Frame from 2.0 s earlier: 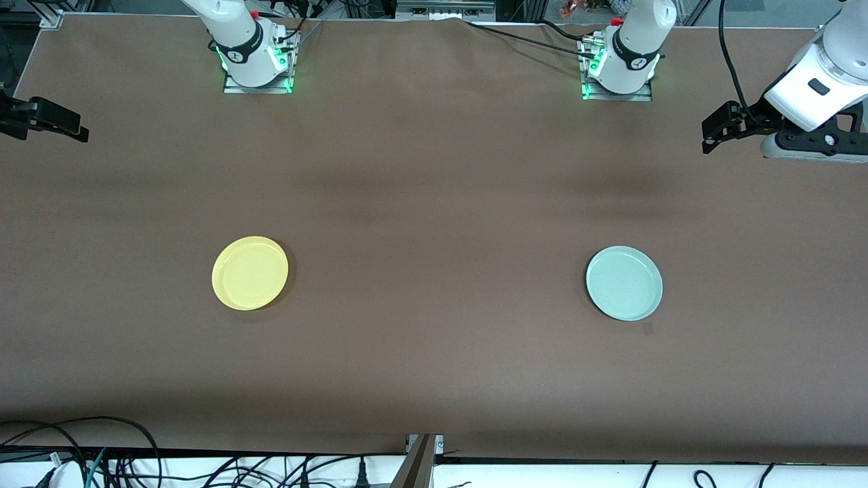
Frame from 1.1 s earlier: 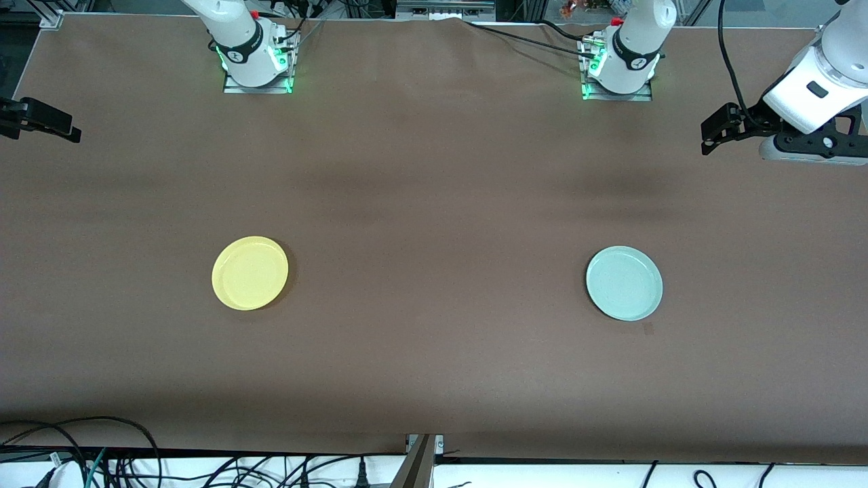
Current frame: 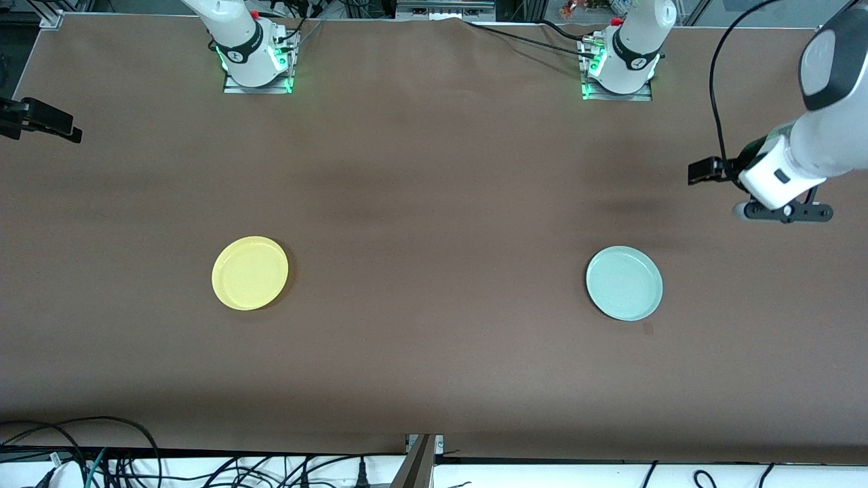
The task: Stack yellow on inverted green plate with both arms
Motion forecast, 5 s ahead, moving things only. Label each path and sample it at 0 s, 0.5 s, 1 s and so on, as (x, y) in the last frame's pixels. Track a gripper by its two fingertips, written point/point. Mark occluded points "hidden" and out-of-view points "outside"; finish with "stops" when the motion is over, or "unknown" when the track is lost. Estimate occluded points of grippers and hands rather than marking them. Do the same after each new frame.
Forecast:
pale green plate: (624, 283) (624, 283) (624, 283) (624, 283) (622, 283) (621, 279) (620, 270) (598, 251) (572, 230) (546, 209) (521, 206)
robot's left gripper: (691, 180)/(738, 182) (662, 222)/(703, 226) (658, 269)/(694, 281) (638, 278)/(672, 292) (639, 280)/(669, 293) (647, 284)/(653, 287) (653, 282)/(654, 283) (672, 274)/(673, 275) (620, 248)/(622, 248) (557, 213)/(557, 214) (506, 195)/(506, 195)

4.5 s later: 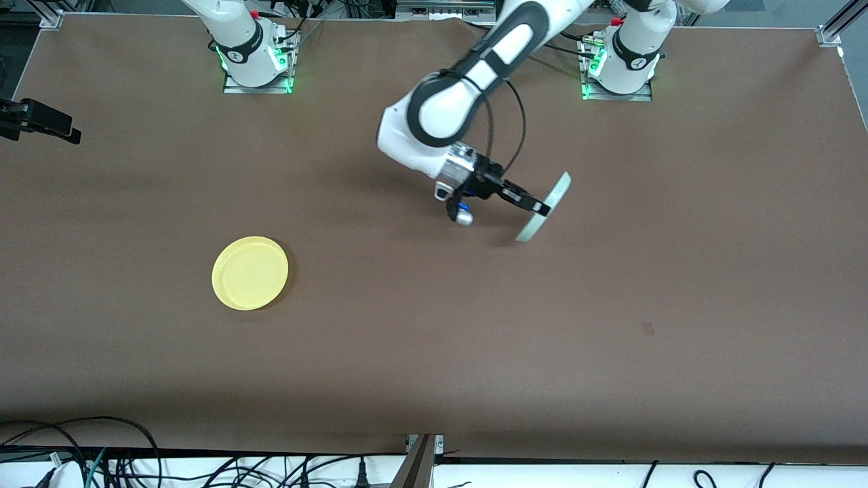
pale green plate: (544, 207) (519, 205) (494, 203) (474, 202) (463, 204) (453, 205) (446, 217) (450, 225) stops
robot's left gripper: (550, 211)/(550, 211) (504, 194)/(504, 194) (490, 191)/(490, 190) (484, 185)/(484, 184) (479, 190)/(481, 185) (437, 185)/(455, 173) (413, 204)/(444, 195) (411, 221)/(449, 213) (499, 254)/(543, 252) (616, 255)/(666, 256) (737, 214)/(795, 211)
robot's right gripper: (20, 134)/(76, 138) (25, 140)/(80, 144) (33, 163)/(83, 169) (62, 193)/(107, 198) (98, 223)/(139, 228) (134, 236)/(169, 242) (157, 244)/(189, 249) (178, 250)/(209, 255) (196, 254)/(224, 261) (204, 257)/(223, 261) (218, 264)/(219, 264)

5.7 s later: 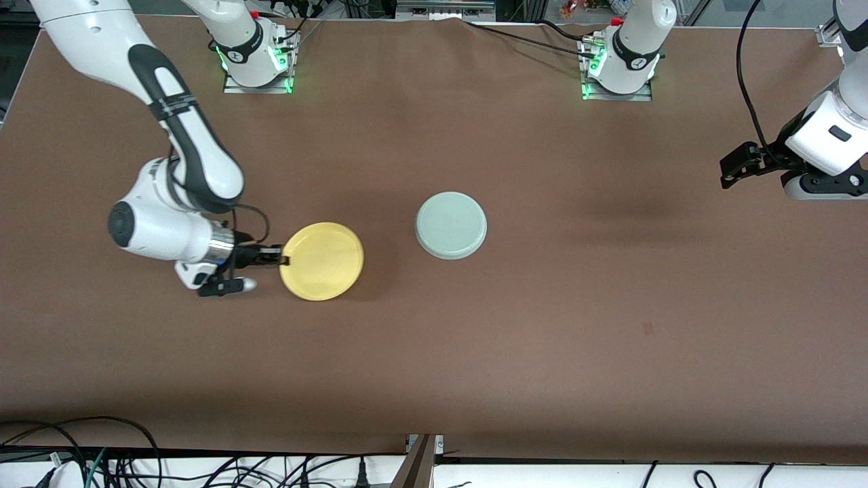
yellow plate: (321, 260) (414, 233) (443, 214) (450, 215) stops
robot's right gripper: (285, 262)/(286, 262) (378, 230)/(379, 230) (412, 209)/(413, 209) (416, 212)/(417, 212) (414, 216)/(422, 216) (362, 231)/(395, 234) (248, 237)/(289, 238) (150, 229)/(198, 228) (69, 187)/(127, 186) (36, 152)/(96, 150) (44, 147)/(103, 145)

